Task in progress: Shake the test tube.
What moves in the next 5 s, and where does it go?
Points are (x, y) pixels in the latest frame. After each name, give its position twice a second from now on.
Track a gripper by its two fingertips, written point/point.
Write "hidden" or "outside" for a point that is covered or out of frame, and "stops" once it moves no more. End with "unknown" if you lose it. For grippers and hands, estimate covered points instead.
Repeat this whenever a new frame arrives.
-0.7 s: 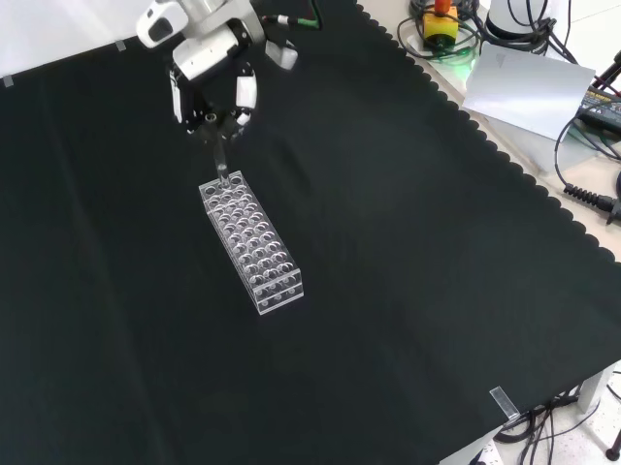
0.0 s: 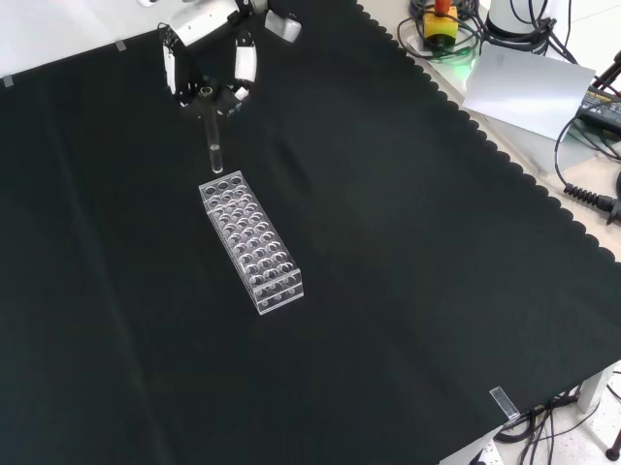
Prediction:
clear glass test tube: (212, 133) (220, 140) (222, 136) (204, 83) (198, 45) (215, 86) (232, 126) (239, 149) (210, 97) (193, 57) (206, 94)
robot gripper: (201, 114)/(216, 110) (209, 121)/(225, 117) (212, 117)/(228, 113) (194, 65)/(209, 61) (189, 31)/(204, 27) (206, 71)/(221, 67) (222, 110)/(238, 106) (230, 132)/(245, 128) (200, 81)/(214, 77) (182, 43)/(197, 39) (195, 79)/(211, 75)

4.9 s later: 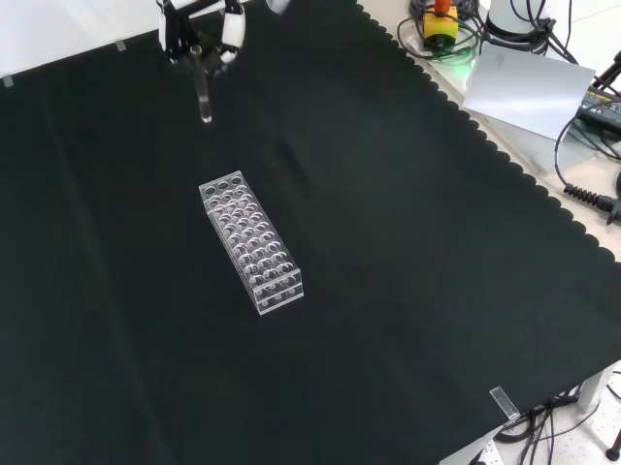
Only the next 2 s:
clear glass test tube: (202, 86) (222, 126) (225, 137) (204, 101) (192, 75)
robot gripper: (191, 71)/(207, 67) (211, 111)/(227, 106) (214, 121)/(230, 117) (193, 85)/(208, 81) (181, 60)/(196, 56)

